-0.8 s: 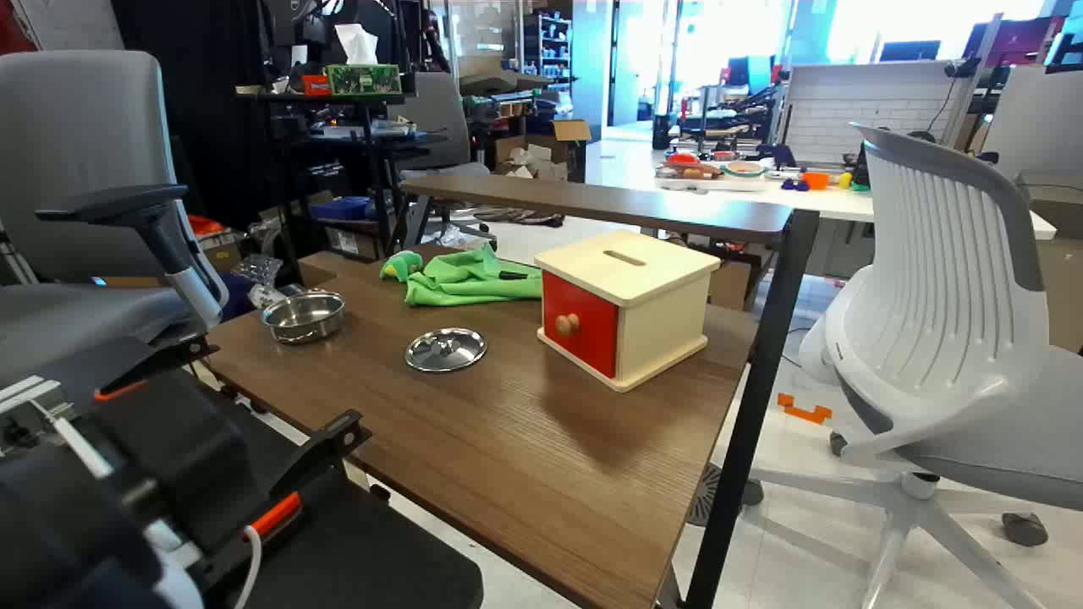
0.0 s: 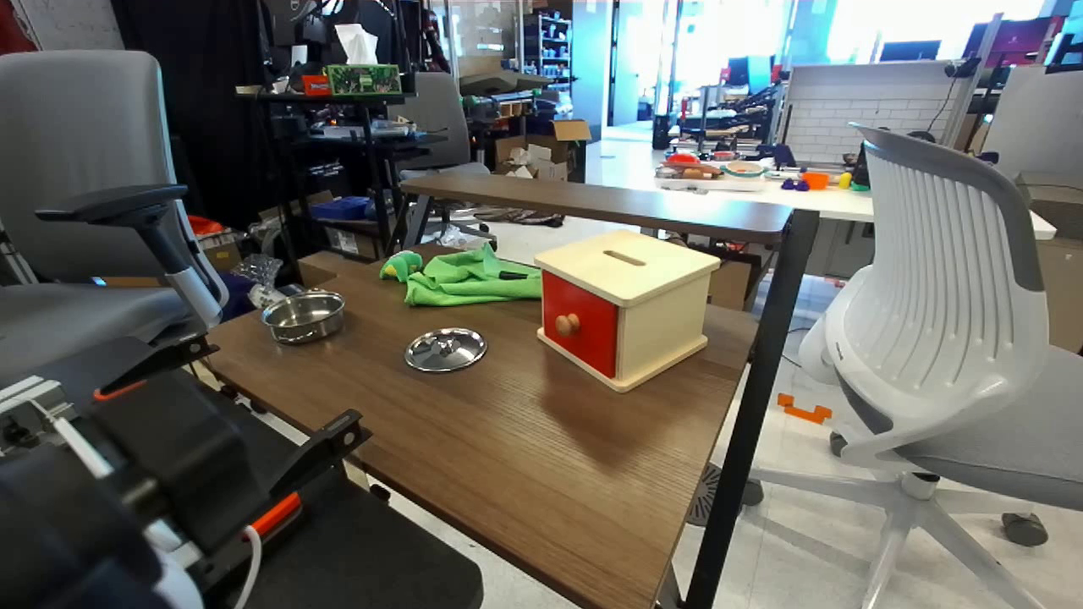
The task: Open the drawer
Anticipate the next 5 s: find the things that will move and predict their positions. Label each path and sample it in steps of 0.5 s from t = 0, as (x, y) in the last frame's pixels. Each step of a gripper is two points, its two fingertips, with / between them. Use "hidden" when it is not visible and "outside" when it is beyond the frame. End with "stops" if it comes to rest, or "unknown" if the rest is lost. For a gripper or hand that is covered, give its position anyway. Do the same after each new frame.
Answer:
gripper: outside outside outside outside outside/(180, 16) (376, 150)/(325, 140) (507, 249)/(459, 225) (559, 293)/(515, 266) (563, 304)/(524, 277) (558, 324)/(520, 295) (576, 348)/(537, 316)

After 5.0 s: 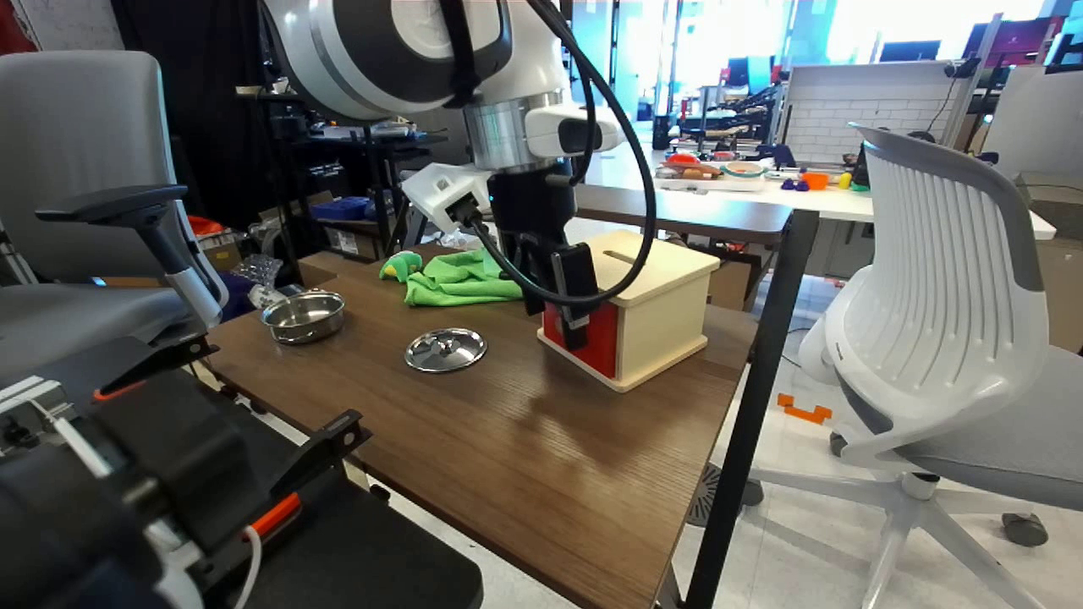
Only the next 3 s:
red-fronted wooden drawer: (584, 325) (584, 325) (584, 325) (583, 325) (578, 331) (566, 336) (558, 341)
gripper: (576, 348)/(537, 316) (585, 344)/(546, 315) (573, 340)/(556, 327) (568, 339)/(557, 330) (556, 343)/(544, 334) (532, 353)/(521, 343) (514, 360)/(500, 347)

